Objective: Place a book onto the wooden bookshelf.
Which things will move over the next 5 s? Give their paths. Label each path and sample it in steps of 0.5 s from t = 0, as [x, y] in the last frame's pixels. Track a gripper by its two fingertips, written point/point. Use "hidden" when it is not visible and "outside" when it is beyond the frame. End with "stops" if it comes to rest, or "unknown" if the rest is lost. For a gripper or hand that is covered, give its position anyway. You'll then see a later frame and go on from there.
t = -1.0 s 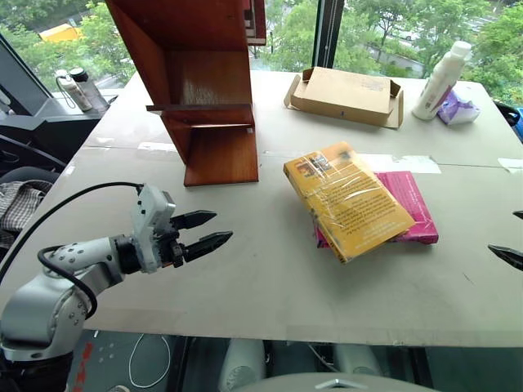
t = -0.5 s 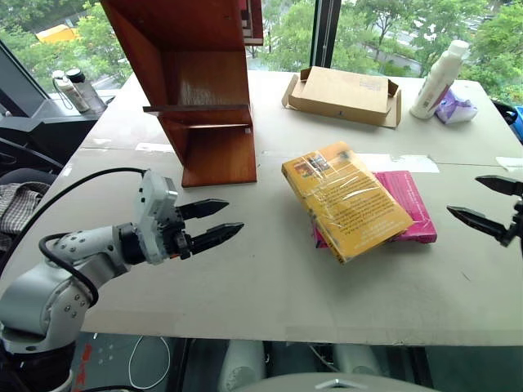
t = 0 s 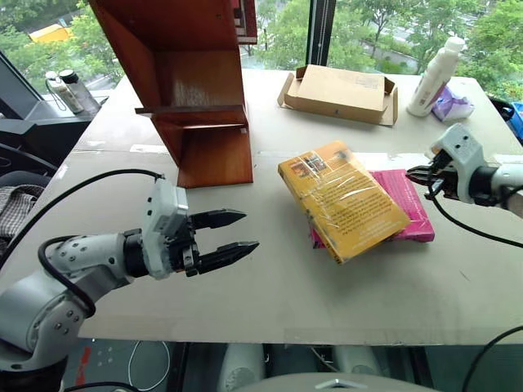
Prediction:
yellow book: [345, 199] [345, 199] [328, 205] [327, 207] [330, 206] [336, 206] [337, 205] [325, 198] [354, 123] [329, 35] [268, 45]
left gripper: [247, 215]/[260, 243] [243, 218]/[257, 245] [244, 218]/[259, 244] [248, 221]/[254, 236] [270, 218]/[262, 219] [300, 208]/[293, 213] [312, 198]/[306, 205] [298, 192]/[294, 197] [319, 143]/[311, 140] [292, 54]/[286, 48] [243, 59]/[238, 49]
right gripper: [407, 171]/[405, 175] [384, 183]/[382, 187] [366, 189]/[365, 192] [394, 192]/[387, 211] [438, 199]/[422, 241] [441, 212]/[426, 256] [440, 217]/[424, 263] [437, 218]/[421, 263] [457, 200]/[436, 237] [453, 171]/[430, 206] [446, 150]/[425, 186]

